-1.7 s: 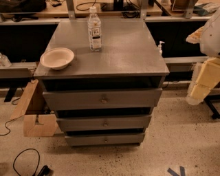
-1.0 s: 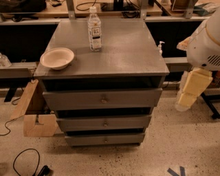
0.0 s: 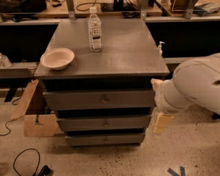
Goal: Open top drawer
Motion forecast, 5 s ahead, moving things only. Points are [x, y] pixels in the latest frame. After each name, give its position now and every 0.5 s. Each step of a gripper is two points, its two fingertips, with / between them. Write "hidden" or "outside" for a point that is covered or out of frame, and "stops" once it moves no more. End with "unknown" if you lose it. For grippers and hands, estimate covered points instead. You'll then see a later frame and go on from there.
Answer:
robot gripper with yellow fingers: [157, 134]/[152, 80] [146, 130]/[143, 81] [139, 126]/[135, 81] [135, 124]/[130, 81] [132, 121]/[128, 81] [131, 120]/[127, 83] [131, 114]/[129, 91] [131, 108]/[130, 98] [131, 105]/[131, 99] stops

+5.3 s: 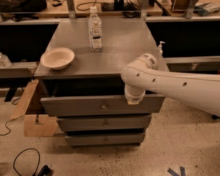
grey top drawer: [102, 98] [102, 98] [102, 98] [102, 98] [102, 99] [102, 99] [102, 99] [102, 101] [102, 110] [102, 110] [102, 113]
robot gripper with yellow fingers: [132, 104]/[131, 99] [132, 104]/[131, 99] [132, 104]/[131, 99] [132, 104]/[131, 99] [134, 112]/[131, 91] [134, 120]/[131, 84] [132, 119]/[129, 85] [133, 118]/[131, 97] [136, 128]/[134, 105] [136, 128]/[135, 110] [139, 131]/[138, 124]

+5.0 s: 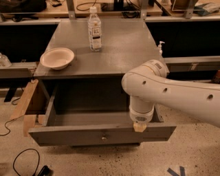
robot gripper with yellow fingers: [139, 131]/[138, 124] [139, 133]/[138, 125] [139, 135]/[138, 126] [139, 136]/[138, 127] [139, 137]/[138, 128] [140, 138]/[139, 121] [144, 140]/[141, 101] [150, 119]/[148, 105] [154, 116]/[152, 109] [157, 114]/[155, 112] [155, 114]/[153, 111]

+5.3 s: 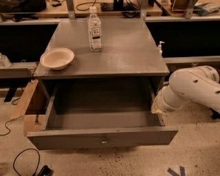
grey top drawer: [102, 115] [102, 115] [102, 116] [102, 118] [102, 120] [102, 121] [102, 122] [102, 122] [102, 125] [102, 129] [102, 129]
robot gripper with yellow fingers: [154, 113]/[152, 111] [148, 118]/[146, 116] [146, 124]/[144, 121] [146, 130]/[144, 127] [146, 136]/[143, 133] [145, 137]/[143, 134] [145, 137]/[143, 135] [145, 141]/[143, 124] [147, 147]/[144, 116] [148, 153]/[145, 113] [146, 144]/[143, 124]

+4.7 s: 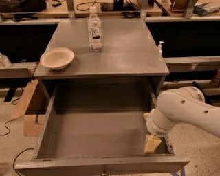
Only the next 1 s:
robot gripper with yellow fingers: [148, 153]/[144, 115] [147, 141]/[144, 125] [150, 130]/[147, 127]

